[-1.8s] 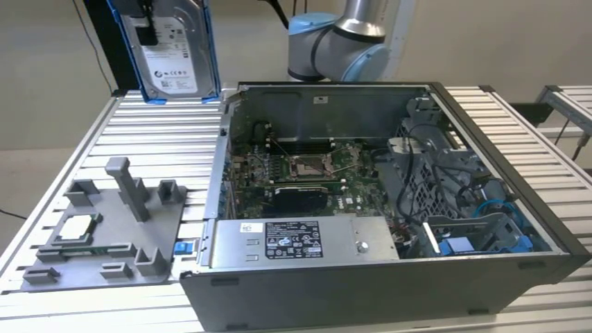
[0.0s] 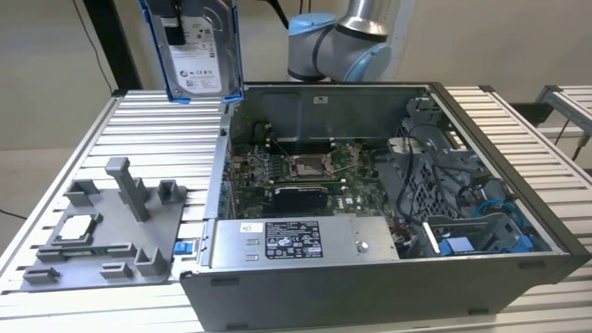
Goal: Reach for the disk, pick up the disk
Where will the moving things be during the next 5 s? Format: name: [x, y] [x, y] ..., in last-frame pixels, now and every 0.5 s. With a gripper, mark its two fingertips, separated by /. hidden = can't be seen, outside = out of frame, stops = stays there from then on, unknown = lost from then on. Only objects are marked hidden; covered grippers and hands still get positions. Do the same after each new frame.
hard drive in blue caddy: [194, 44] [202, 44] [209, 44] [215, 43] [222, 43] [230, 43] [237, 43] [242, 43] [248, 43] [255, 43] [261, 43]
gripper: [179, 45]/[179, 45] [186, 45]/[186, 45] [192, 45]/[192, 45] [199, 45]/[199, 45] [206, 44]/[206, 44] [212, 44]/[212, 44] [218, 44]/[218, 44] [224, 44]/[224, 44] [230, 44]/[230, 44] [236, 44]/[236, 44] [241, 44]/[241, 44]

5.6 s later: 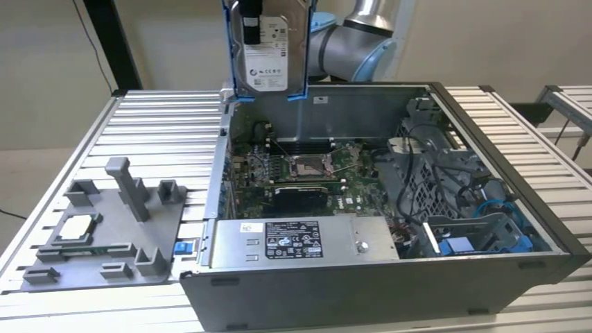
hard drive in blue caddy: [269, 43] [282, 43] [294, 43] [308, 43] [321, 43] [334, 43] [347, 43] [359, 43] [366, 43] [373, 43] [381, 43]
gripper: [250, 44]/[250, 44] [262, 44]/[262, 44] [277, 44]/[277, 44] [290, 44]/[290, 44] [303, 44]/[303, 44] [314, 44]/[314, 44] [329, 44]/[329, 44] [340, 44]/[340, 44] [349, 44]/[349, 44] [356, 44]/[356, 44] [361, 44]/[361, 44]

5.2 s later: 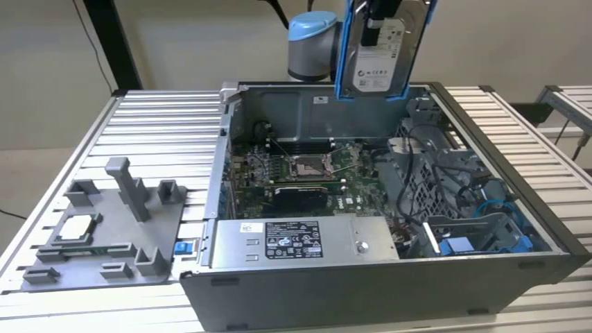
hard drive in blue caddy: [384, 43] [388, 44] [392, 44] [395, 44] [397, 46] [399, 49] [401, 52] [403, 56] [406, 59] [409, 63] [411, 66]
gripper: [363, 44]/[363, 44] [370, 44]/[370, 44] [374, 44]/[374, 44] [374, 44]/[374, 44] [375, 45]/[375, 45] [376, 48]/[376, 48] [379, 51]/[379, 51] [381, 55]/[381, 55] [383, 58]/[383, 58] [385, 62]/[385, 62] [387, 66]/[387, 66]

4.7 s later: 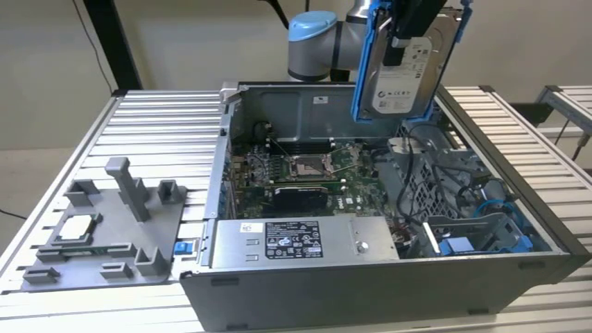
hard drive in blue caddy: [410, 64] [413, 68] [417, 73] [421, 78] [425, 84] [431, 91] [438, 99] [445, 105] [452, 113] [460, 120] [468, 127]
gripper: [386, 63]/[386, 63] [388, 67]/[388, 67] [391, 72]/[391, 72] [394, 76]/[394, 76] [398, 82]/[398, 82] [404, 89]/[404, 89] [409, 97]/[409, 97] [415, 105]/[415, 105] [421, 113]/[421, 113] [427, 121]/[427, 121] [436, 130]/[436, 130]

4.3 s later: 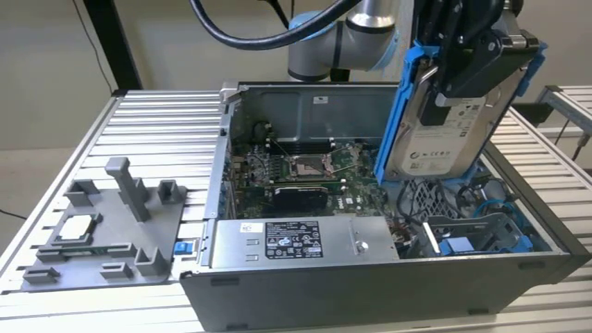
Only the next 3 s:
hard drive in blue caddy: [456, 117] [465, 124] [474, 131] [489, 137] [506, 142] [523, 148] [534, 151]
gripper: [424, 118]/[424, 118] [432, 127]/[432, 127] [446, 133]/[446, 133] [465, 139]/[465, 139] [484, 145]/[484, 145] [500, 148]/[500, 148] [515, 151]/[515, 151]

